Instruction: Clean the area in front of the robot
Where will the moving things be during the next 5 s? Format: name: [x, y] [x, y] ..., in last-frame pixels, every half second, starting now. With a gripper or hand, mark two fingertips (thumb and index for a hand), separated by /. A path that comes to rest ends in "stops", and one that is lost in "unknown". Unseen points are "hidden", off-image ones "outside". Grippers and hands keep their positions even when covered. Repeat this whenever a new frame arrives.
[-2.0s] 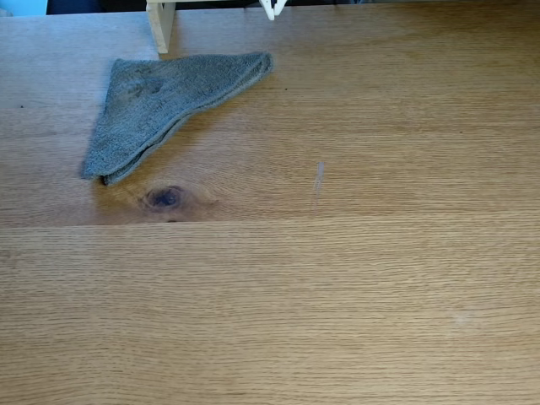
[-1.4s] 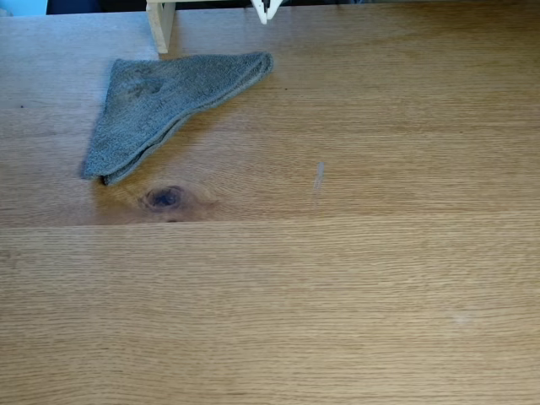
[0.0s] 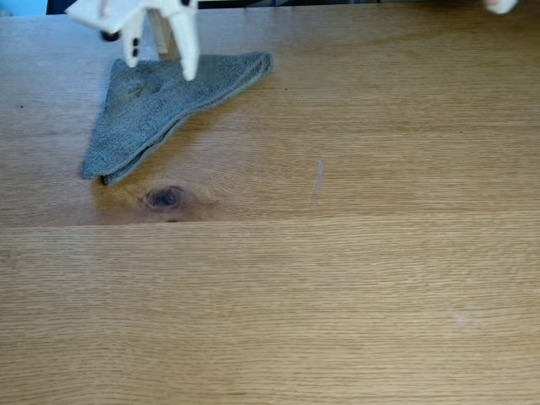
gray folded cloth: [158, 103] [158, 103] [139, 107] [118, 101] [107, 92] [251, 66] [373, 106] [342, 158] [317, 207] [275, 247] [314, 168]
white robot gripper: [132, 67]/[189, 79] [128, 81]/[186, 94] [137, 89]/[162, 95] [124, 69]/[142, 79] [118, 44]/[133, 57] [252, 13]/[268, 11] [346, 68]/[364, 57] [322, 128]/[339, 121] [303, 176]/[323, 174] [264, 219]/[282, 219] [310, 142]/[330, 139]
human hand: [505, 3]/[491, 8] [466, 19]/[456, 38] [482, 31]/[478, 49] outside outside outside outside outside outside outside outside

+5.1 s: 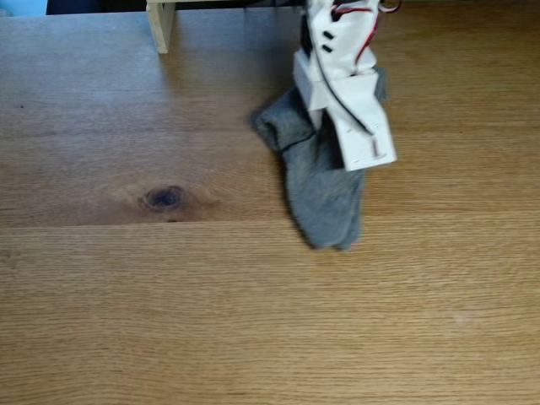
gray folded cloth: [321, 155] [348, 202] [312, 188] [277, 174] [281, 192] [295, 219] [309, 246] [234, 188] [162, 135] [98, 94] [117, 109]
white robot gripper: [318, 129]/[338, 126] [337, 177]/[356, 177] [300, 166]/[319, 166] [263, 155]/[282, 156] [268, 172]/[288, 173] [284, 197]/[303, 197] [300, 222]/[319, 221] [225, 155]/[244, 160] [153, 96]/[172, 104] [90, 63]/[106, 74] [110, 69]/[146, 83]

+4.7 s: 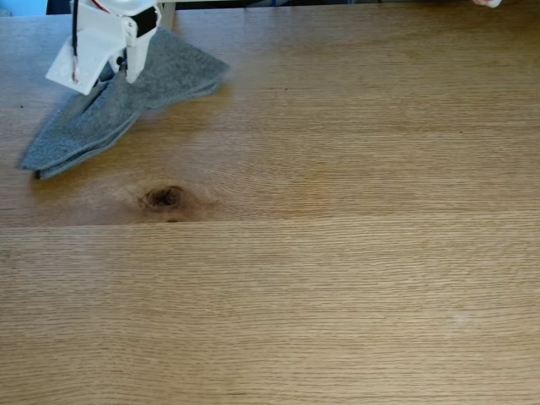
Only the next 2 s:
gray folded cloth: [121, 99] [115, 116] stops
white robot gripper: [116, 72]/[131, 82] [105, 68]/[157, 84] [215, 50]/[233, 51] outside [279, 18]/[284, 13]

